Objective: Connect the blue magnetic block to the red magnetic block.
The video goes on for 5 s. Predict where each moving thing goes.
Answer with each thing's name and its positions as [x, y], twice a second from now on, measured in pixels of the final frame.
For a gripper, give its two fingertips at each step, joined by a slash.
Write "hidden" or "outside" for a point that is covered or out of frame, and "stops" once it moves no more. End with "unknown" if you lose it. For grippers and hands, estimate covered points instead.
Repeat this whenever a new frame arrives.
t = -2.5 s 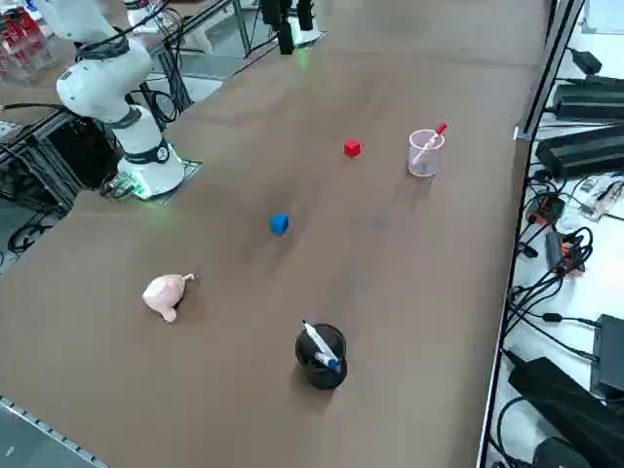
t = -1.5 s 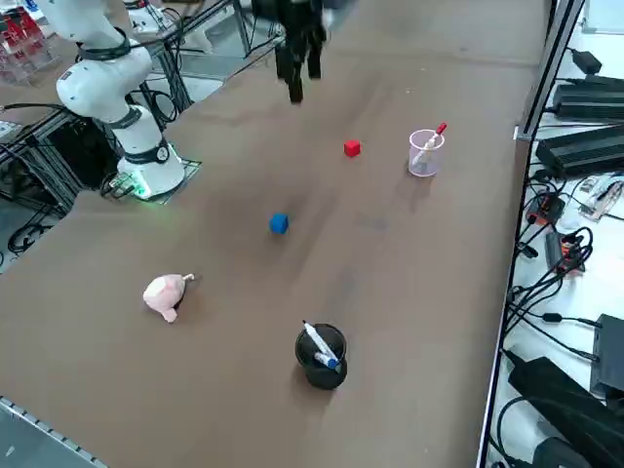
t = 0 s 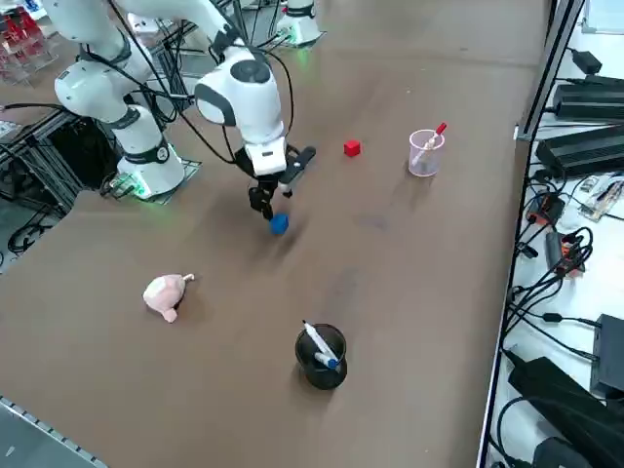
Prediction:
blue magnetic block: [279, 223] [279, 223] [280, 223] [289, 219] [300, 214] [310, 212] [313, 215] [317, 219] stops
gripper: [269, 219]/[288, 197] [268, 231]/[288, 210] [274, 234]/[286, 220] [284, 231]/[294, 220] [299, 223]/[308, 211] [307, 224]/[316, 212] [312, 229]/[320, 216] [307, 224]/[324, 201] [318, 180]/[336, 158] [333, 142]/[355, 127] [340, 135]/[365, 124]

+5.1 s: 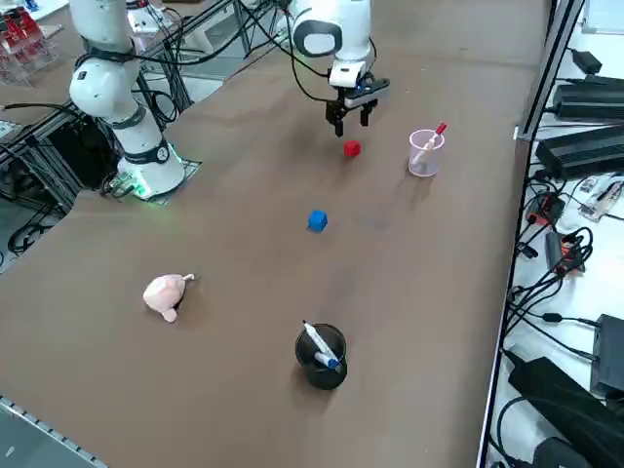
red magnetic block: [352, 148] [352, 148] [352, 148] [354, 150] [357, 152] [349, 171] [338, 196] [334, 199] [331, 203] [328, 207] [328, 209]
gripper: [339, 136]/[365, 126] [336, 145]/[361, 137] [339, 153]/[363, 144] [347, 153]/[360, 149] [354, 152]/[370, 150] [339, 179]/[356, 183] [332, 196]/[348, 203] [328, 199]/[343, 205] [324, 203]/[339, 209] [322, 208]/[336, 214] [321, 211]/[335, 217]

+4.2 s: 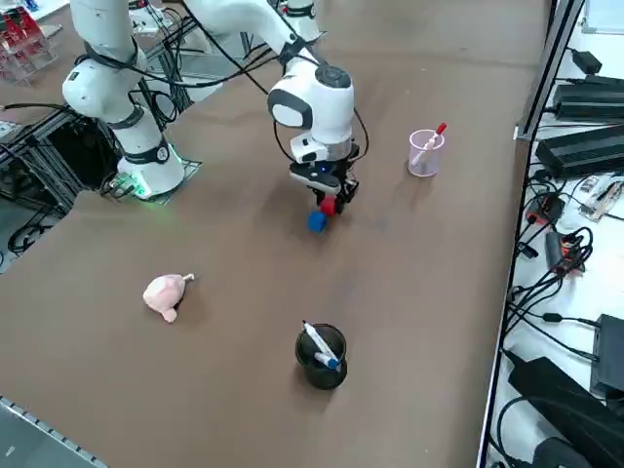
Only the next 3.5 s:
gripper: [323, 206]/[337, 212] [321, 210]/[335, 216] [320, 211]/[335, 218] [315, 201]/[344, 211] [314, 170]/[349, 177] [319, 142]/[357, 138] [316, 115]/[349, 97] [300, 97]/[323, 74]

